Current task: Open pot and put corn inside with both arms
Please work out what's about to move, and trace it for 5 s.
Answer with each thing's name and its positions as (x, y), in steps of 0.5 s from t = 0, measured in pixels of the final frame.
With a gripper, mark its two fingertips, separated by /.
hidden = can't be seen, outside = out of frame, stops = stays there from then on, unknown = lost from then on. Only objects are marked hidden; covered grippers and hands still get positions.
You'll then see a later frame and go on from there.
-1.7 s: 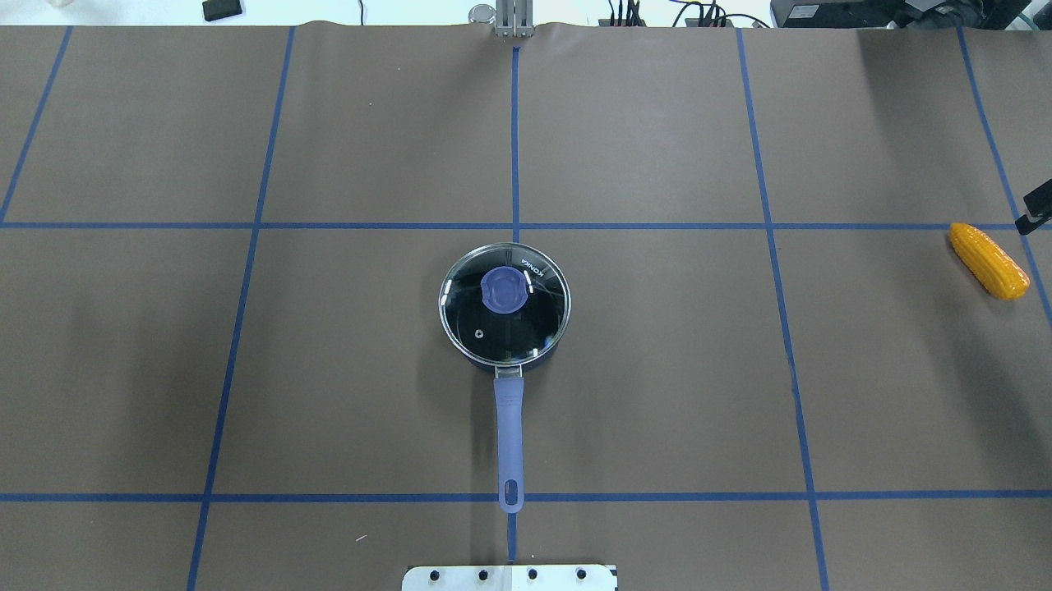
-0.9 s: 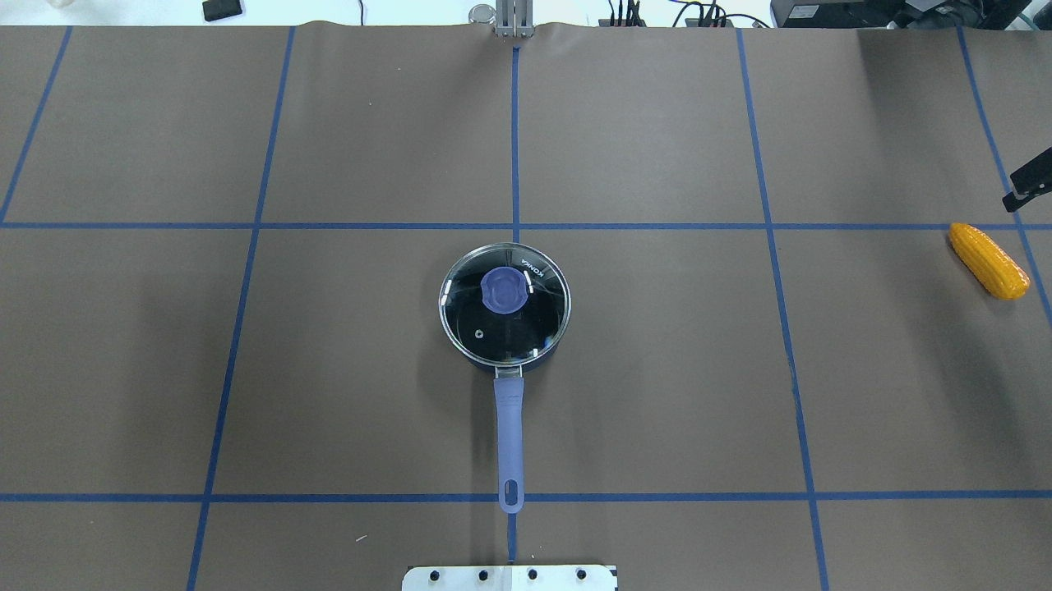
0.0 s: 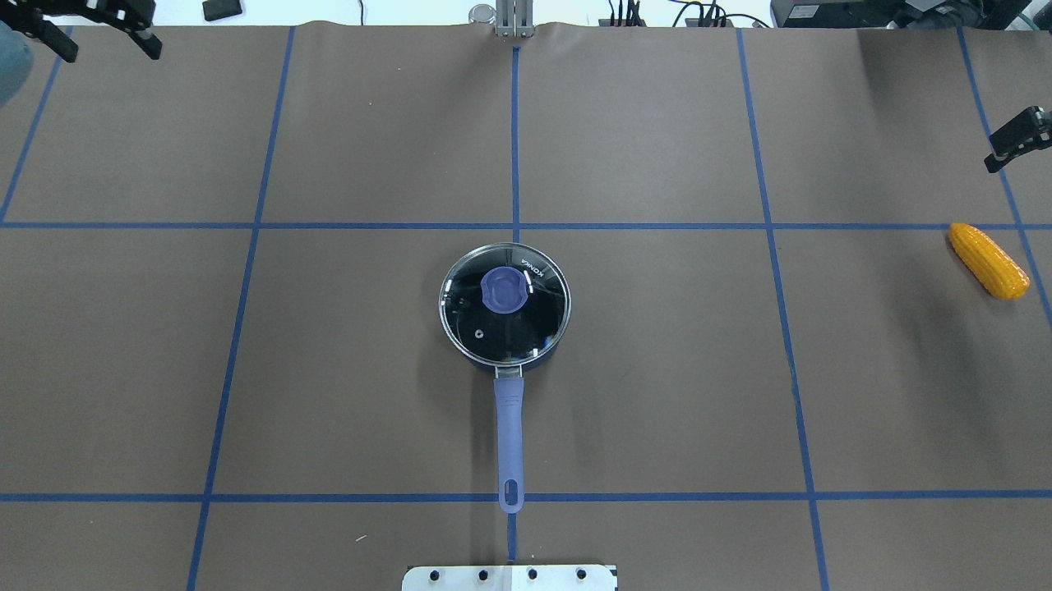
robot's left gripper: (73, 54)/(151, 52) (196, 75)/(272, 83) (289, 133)/(363, 148) (360, 186)/(433, 200) (404, 202)/(475, 218) (411, 209)/(481, 226) stops
robot's right gripper: (991, 167)/outside (986, 169)/(1046, 160) (974, 175)/(1031, 166) (957, 191)/(1010, 182) (962, 222)/(1011, 210) (972, 240)/(1021, 226) (970, 254)/(1017, 236) (963, 268)/(1005, 249) (971, 278)/(1009, 257) (979, 276)/(998, 265) (971, 262)/(989, 250)

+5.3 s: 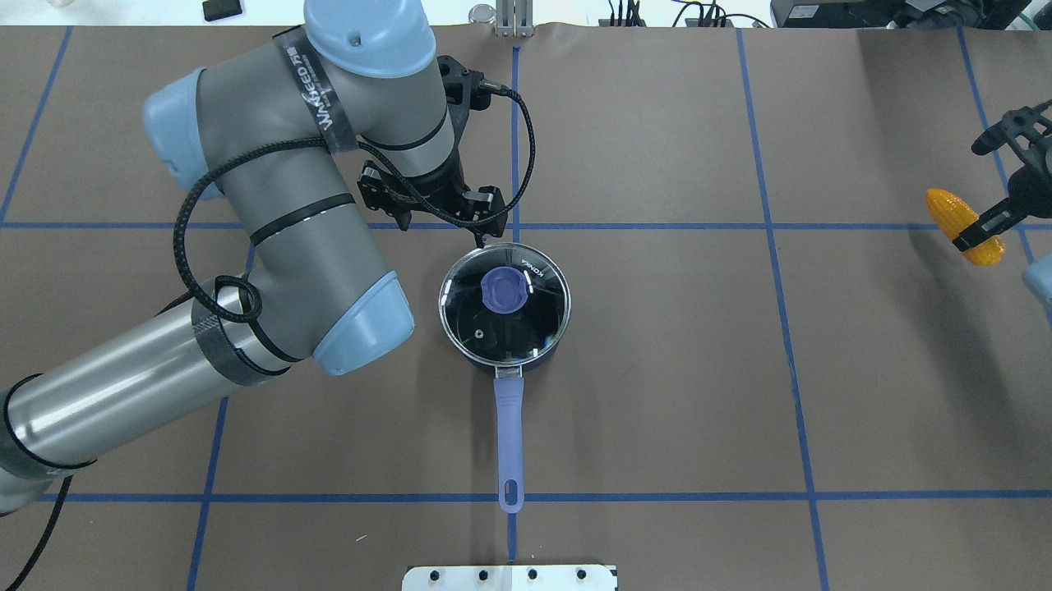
glass lid with blue knob: (505, 302) (505, 302) (505, 302) (505, 302) (505, 302) (505, 302) (507, 303) (499, 290) (487, 270) (475, 251) (436, 227)
yellow corn cob: (965, 227) (942, 192) (934, 180) (932, 177) (932, 177) (932, 178) (932, 180) (888, 186) (826, 192) (765, 199) (669, 223)
robot's left gripper: (411, 223)/(481, 239) (437, 248)/(506, 266) (458, 257)/(524, 274) (474, 282)/(539, 299) (473, 287)/(536, 303) (480, 286)/(536, 300) (486, 289)/(532, 300) (487, 288)/(532, 298) (483, 267)/(528, 277) (453, 236)/(500, 245) (412, 212)/(458, 223)
robot's right gripper: (958, 243)/(975, 232) (933, 208)/(952, 197) (925, 197)/(944, 186) (924, 197)/(944, 185) (925, 197)/(945, 185) (925, 198)/(945, 186) (925, 200)/(945, 188) (925, 201)/(945, 189) (907, 198)/(927, 186) (769, 217)/(792, 208) (658, 245)/(683, 238)

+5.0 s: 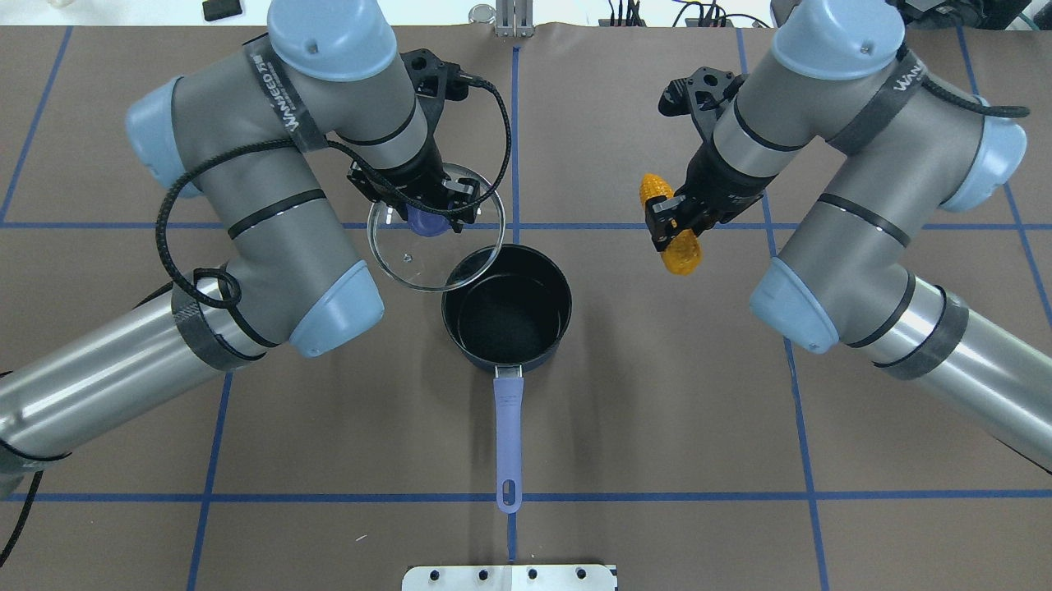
glass lid with blue knob: (436, 227) (376, 208) (283, 190) (177, 205) (125, 240) (107, 260) (116, 277) (122, 287) stops
yellow corn cob: (669, 223) (593, 254) (521, 276) (515, 284) (519, 310) stops
robot's left gripper: (412, 212)/(458, 223) (356, 190)/(400, 203) (261, 172)/(301, 190) (148, 187)/(182, 208) (99, 224)/(130, 244) (78, 245)/(110, 265) (85, 262)/(114, 280) (80, 261)/(119, 285) (71, 242)/(114, 267) outside/(12, 197) outside
robot's right gripper: (658, 245)/(683, 238) (583, 277)/(608, 268) (515, 296)/(540, 284) (507, 303)/(531, 290) (496, 306)/(540, 282) (495, 272)/(554, 242) (512, 242)/(570, 213) (527, 240)/(584, 212) (565, 206)/(622, 182) (708, 162)/(767, 146) (859, 169)/(924, 160)

